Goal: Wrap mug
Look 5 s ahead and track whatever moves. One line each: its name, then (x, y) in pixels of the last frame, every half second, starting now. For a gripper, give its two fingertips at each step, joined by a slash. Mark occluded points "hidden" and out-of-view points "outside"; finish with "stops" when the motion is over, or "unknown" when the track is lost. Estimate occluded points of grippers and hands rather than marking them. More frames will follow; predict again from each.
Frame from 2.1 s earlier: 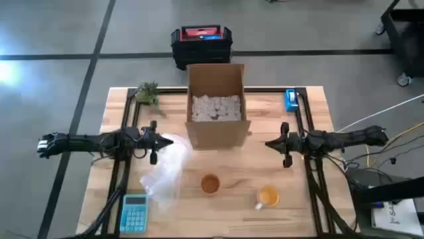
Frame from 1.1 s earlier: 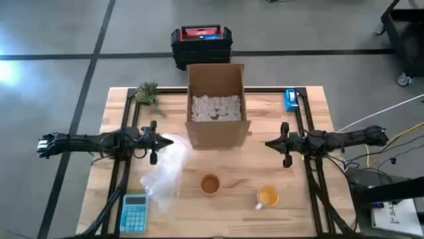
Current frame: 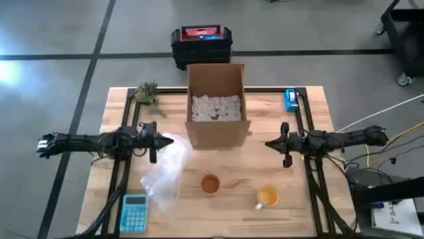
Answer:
clear bubble wrap sheet: (166, 171) (166, 170) (166, 170) (168, 169) (170, 169) (174, 170) (178, 173) stops
folded bubble wrap sheet: (164, 173) (165, 172) (165, 172) (167, 171) (169, 171) (172, 172) (176, 175) stops
cardboard box with packing peanuts: (217, 108) (217, 108) (217, 108) (217, 108) (217, 108) (218, 106) (221, 105) (222, 104) (221, 103) (219, 99) (219, 98)
left gripper: (174, 140)/(174, 142) (163, 138)/(161, 146) (151, 136)/(148, 151) (155, 140)/(153, 150) (162, 146)/(161, 149) (181, 150)/(180, 152) (202, 153)/(201, 155) (207, 158)/(207, 160) (191, 166)/(190, 168) (192, 167)/(191, 169) (201, 161)/(200, 163)
right gripper: (265, 143)/(265, 144) (266, 141)/(266, 142) (267, 138)/(267, 140) (266, 139)/(266, 141) (266, 141)/(266, 142) (255, 141)/(255, 145) (241, 142)/(241, 150) (225, 145)/(226, 158) (212, 144)/(213, 160) (198, 147)/(199, 161) (202, 148)/(202, 162)

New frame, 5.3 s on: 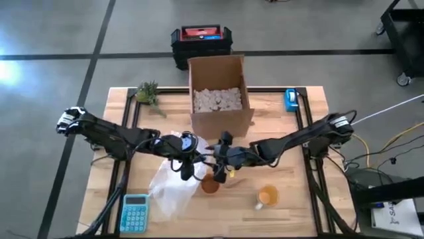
clear bubble wrap sheet: (178, 173) (194, 163) (207, 158) (209, 156) (213, 159) (219, 164) (217, 165) (213, 165) (213, 165) (219, 163) (222, 163)
folded bubble wrap sheet: (176, 176) (180, 171) (183, 168) (168, 169) (157, 169) (156, 169) (156, 169) (151, 170) stops
left gripper: (206, 157)/(205, 159) (199, 157)/(198, 159) (200, 156)/(199, 158) (186, 156)/(186, 158) (174, 156)/(173, 158) (185, 151)/(180, 165) (184, 158)/(179, 172) (177, 165)/(176, 168) (176, 165)/(175, 168) (174, 165)/(173, 168) (182, 161)/(178, 170)
right gripper: (205, 148)/(203, 163) (220, 147)/(219, 154) (233, 148)/(233, 151) (241, 155)/(241, 157) (249, 159)/(249, 161) (254, 160)/(254, 163) (246, 160)/(246, 163) (242, 162)/(242, 165) (239, 168)/(240, 171) (257, 163)/(258, 165) (256, 153)/(256, 162)

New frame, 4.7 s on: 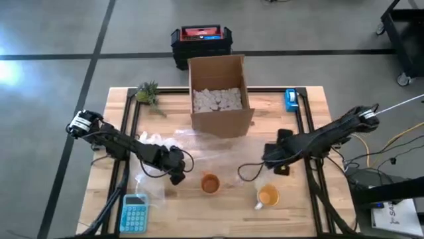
brown mug: (210, 183) (210, 183) (210, 183) (210, 183) (210, 183) (211, 183) (216, 161) stops
left gripper: (173, 165)/(172, 167) (187, 158)/(182, 171) (186, 160)/(179, 174) (184, 163)/(177, 176) (179, 165)/(174, 174) (179, 167)/(176, 175) (179, 167)/(176, 175) (179, 167)/(176, 175) (180, 167)/(176, 175) (182, 167)/(177, 175) (186, 166)/(180, 177)
right gripper: (267, 159)/(267, 162) (248, 149)/(248, 161) (240, 152)/(240, 165) (232, 155)/(232, 169) (210, 173)/(212, 181) (209, 175)/(209, 178) (213, 153)/(214, 156) (220, 151)/(221, 159) (247, 149)/(248, 161) (262, 155)/(263, 164) (253, 156)/(254, 158)

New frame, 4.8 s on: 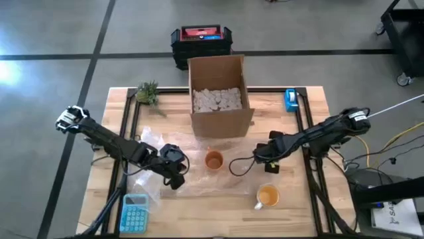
clear bubble wrap sheet: (219, 165) (216, 165) (212, 165) (210, 165) (210, 165) (211, 165) (207, 165) (203, 165) stops
left gripper: (185, 166)/(179, 177) (188, 166)/(182, 178) (191, 166)/(185, 179) (199, 163)/(194, 176) (208, 163)/(206, 169) (208, 163)/(207, 167) (208, 163)/(207, 167) (202, 163)/(198, 174) (206, 163)/(203, 170) (209, 162)/(207, 167) (206, 158)/(203, 164)
right gripper: (261, 157)/(262, 160) (241, 154)/(242, 156) (222, 150)/(222, 152) (210, 158)/(210, 161) (212, 157)/(213, 168) (238, 145)/(240, 157) (218, 158)/(218, 161) (211, 161)/(212, 164) (210, 156)/(211, 164) (209, 152)/(211, 163) (209, 158)/(210, 164)

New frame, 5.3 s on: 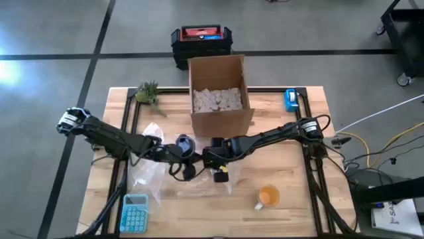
left gripper: (203, 155)/(201, 162) (212, 163)/(211, 166) (212, 163)/(211, 166) (212, 163)/(211, 166) (212, 163)/(211, 166) (212, 161)/(209, 168) (212, 161)/(209, 169) (212, 164)/(211, 167) (211, 164)/(209, 169) (210, 163)/(206, 174) (213, 166)/(212, 169)
right gripper: (209, 161)/(209, 165) (210, 160)/(211, 166) (214, 157)/(215, 162) (219, 153)/(220, 158) (216, 157)/(217, 161) (211, 162)/(212, 166) (213, 161)/(214, 168) (215, 160)/(216, 170) (211, 165)/(211, 168) (211, 164)/(212, 168) (215, 163)/(216, 170)

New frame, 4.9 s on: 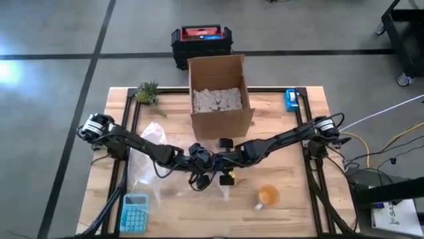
right gripper: (212, 162)/(213, 169) (226, 166)/(228, 175) (215, 164)/(216, 169) (212, 163)/(214, 168) (217, 161)/(218, 171) (222, 165)/(223, 172) (212, 168)/(213, 171) (213, 168)/(214, 172) (215, 169)/(216, 173) (218, 169)/(219, 174) (219, 170)/(221, 175)

